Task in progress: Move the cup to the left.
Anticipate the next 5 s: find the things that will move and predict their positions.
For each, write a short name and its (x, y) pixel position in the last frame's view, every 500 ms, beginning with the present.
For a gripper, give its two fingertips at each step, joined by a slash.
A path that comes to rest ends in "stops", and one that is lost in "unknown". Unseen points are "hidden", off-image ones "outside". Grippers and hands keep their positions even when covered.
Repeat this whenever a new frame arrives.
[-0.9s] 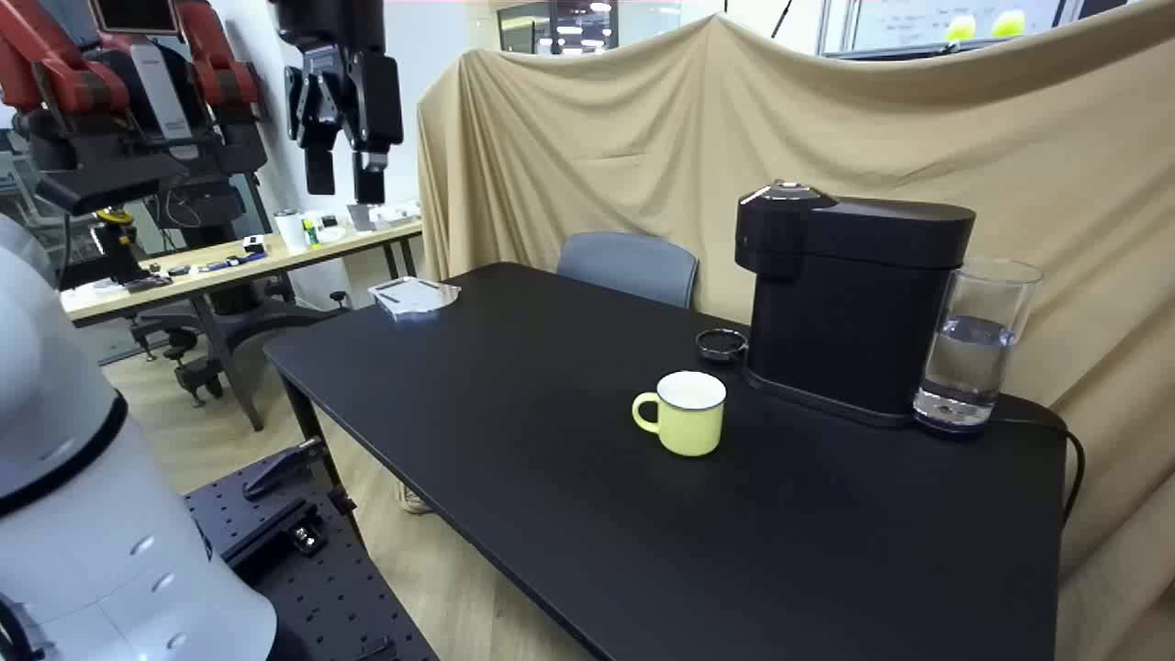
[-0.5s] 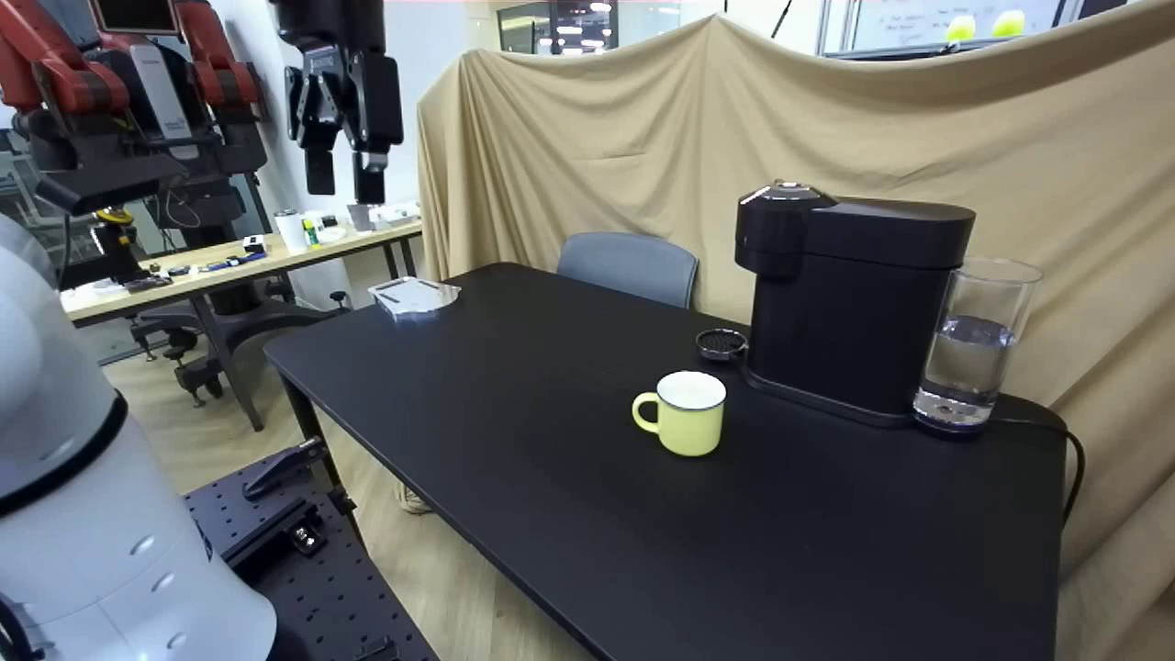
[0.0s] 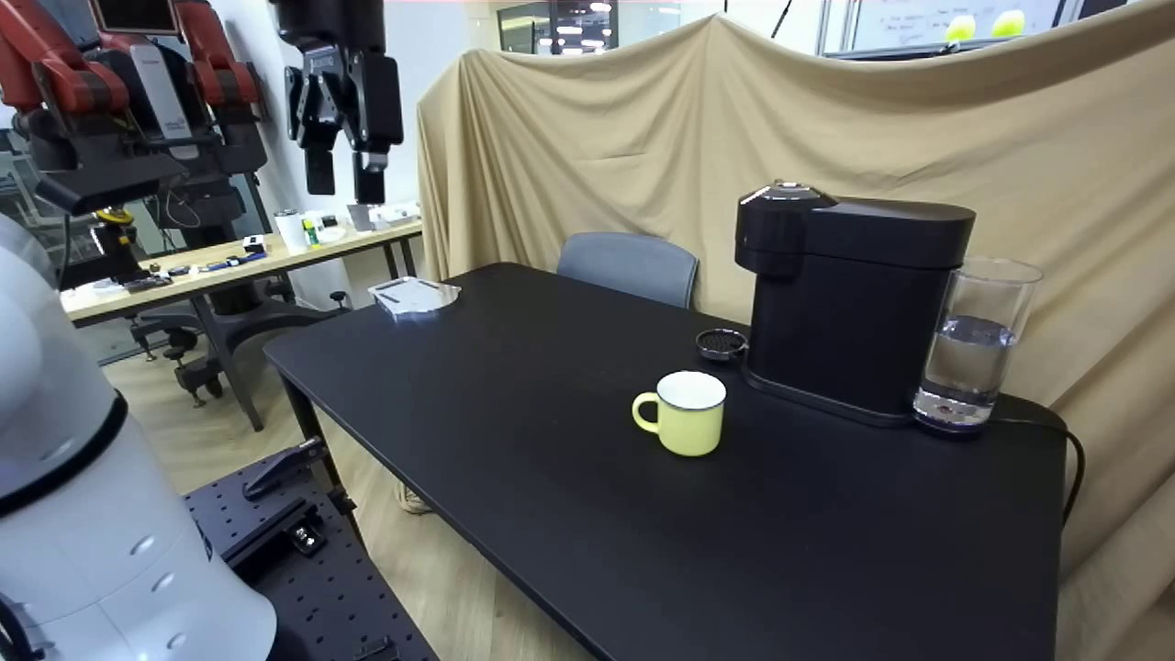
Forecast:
gripper: (373, 201)/(328, 194) (475, 202)/(428, 195) (647, 265)/(598, 248) (666, 283)/(617, 263) (658, 321)/(610, 301) (701, 355)/(653, 336) (707, 379)/(662, 358) (702, 387)/(659, 366) (685, 393)/(661, 380) (680, 391)/(674, 388) (675, 384)/(670, 381)

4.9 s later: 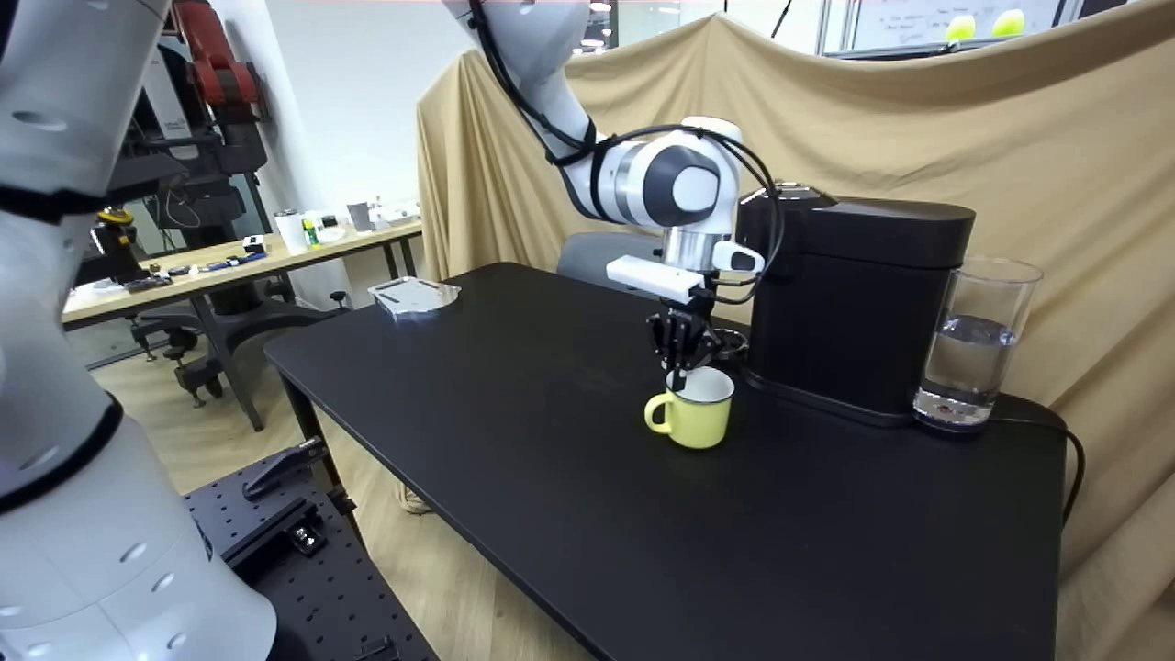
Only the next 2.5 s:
yellow mug: (694, 408) (668, 391) (643, 375) (619, 360) stops
gripper: (679, 389)/(674, 387) (652, 356)/(647, 354) (619, 338)/(614, 337) (601, 348)/(596, 347) (598, 352)/(591, 350) (611, 346)/(579, 342)

